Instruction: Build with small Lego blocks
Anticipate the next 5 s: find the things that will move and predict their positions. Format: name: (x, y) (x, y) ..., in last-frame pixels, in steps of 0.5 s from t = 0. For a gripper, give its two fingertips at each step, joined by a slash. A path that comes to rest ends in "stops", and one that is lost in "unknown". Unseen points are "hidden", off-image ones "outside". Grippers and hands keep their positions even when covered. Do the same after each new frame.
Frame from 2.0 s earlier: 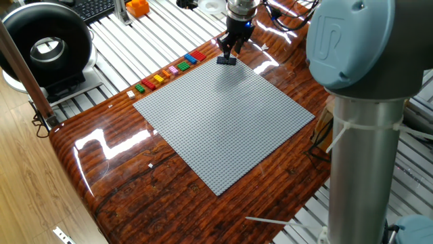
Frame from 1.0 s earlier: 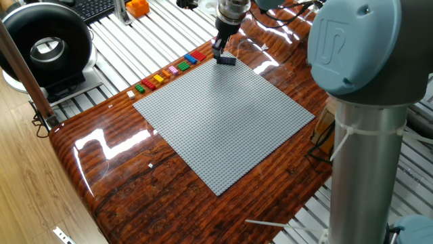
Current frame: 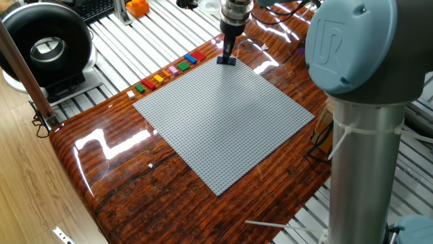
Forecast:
gripper: (224, 59)/(224, 58) (231, 64)/(231, 63) (233, 67)/(233, 58) (232, 65)/(232, 54) (230, 62)/(229, 52) (227, 61)/(226, 52) stops

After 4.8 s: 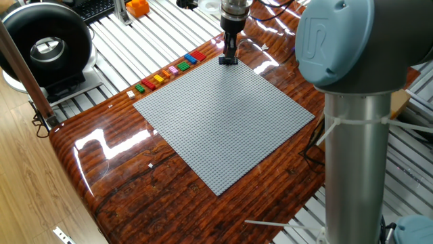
gripper: (225, 63)/(225, 54) (225, 64)/(224, 55) (224, 63)/(224, 58) (225, 58)/(225, 58) (224, 54)/(224, 53) (225, 52)/(225, 52) (224, 55)/(224, 55) (219, 58)/(219, 58) (217, 60)/(217, 60) (219, 62)/(219, 62) (220, 63)/(221, 63)

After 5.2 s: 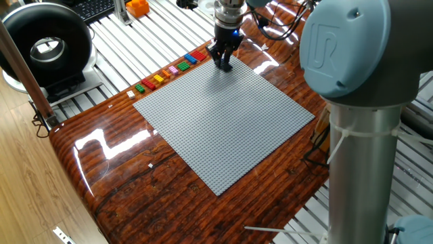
gripper: (220, 63)/(221, 63) (220, 64)/(220, 64) (224, 65)/(224, 65) (224, 67)/(227, 65) (223, 67)/(229, 63) (223, 66)/(230, 61) (221, 66)/(229, 60) (220, 65)/(229, 59) (221, 64)/(227, 60) (225, 64)/(229, 61) (232, 62)/(233, 62)

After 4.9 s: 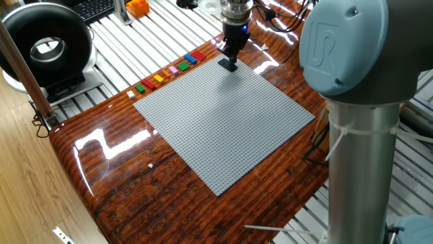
gripper: (231, 62)/(232, 61) (234, 62)/(234, 62) (234, 63)/(235, 63) (234, 63)/(234, 63) (234, 64)/(234, 64) (234, 64)/(234, 64) (235, 64)/(235, 64) (234, 64)/(235, 64) (229, 63)/(229, 63) (216, 64)/(216, 64) (211, 64)/(211, 64)

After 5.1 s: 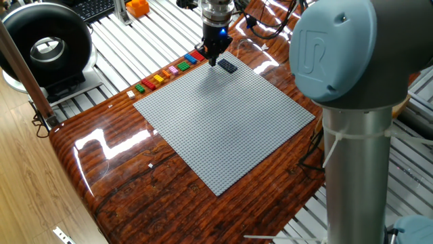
gripper: (211, 64)/(211, 64) (211, 64)/(211, 64) (213, 66)/(214, 66) (216, 65)/(216, 65) (218, 65)/(218, 65) (218, 64)/(218, 64) (218, 64)/(218, 63) (224, 62)/(224, 61) (230, 59)/(230, 59) stops

